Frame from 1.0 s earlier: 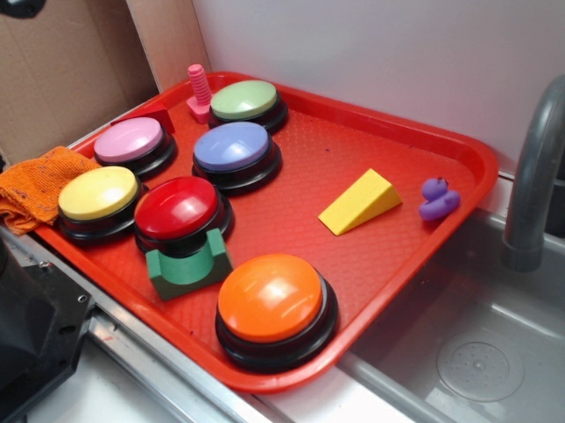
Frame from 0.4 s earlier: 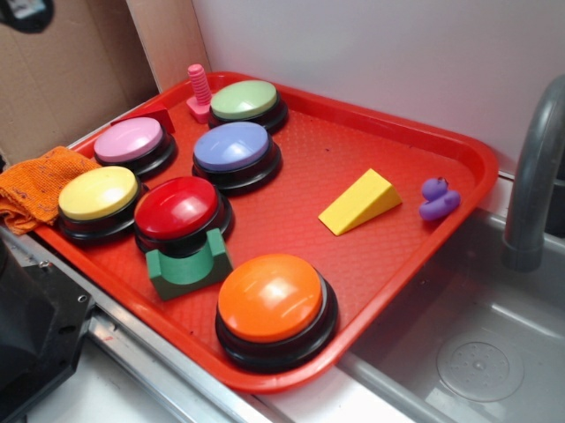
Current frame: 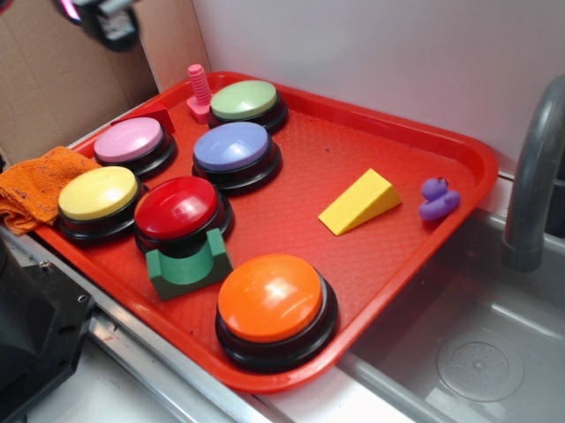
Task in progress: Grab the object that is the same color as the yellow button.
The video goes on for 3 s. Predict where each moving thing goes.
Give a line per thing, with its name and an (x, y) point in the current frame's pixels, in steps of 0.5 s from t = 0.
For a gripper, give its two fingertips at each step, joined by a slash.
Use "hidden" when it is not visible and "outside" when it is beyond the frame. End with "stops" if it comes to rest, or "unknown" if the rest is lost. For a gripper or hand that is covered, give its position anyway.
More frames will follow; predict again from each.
yellow wedge block: (361, 202) (361, 202) (361, 202) (364, 200) (339, 175) (306, 144) (273, 114)
robot's right gripper: (92, 28)/(124, 46) (217, 78)/(253, 108) (295, 143)/(334, 177) (349, 189)/(385, 226) (361, 190)/(394, 222) (353, 193)/(381, 218) (279, 112)/(310, 130)

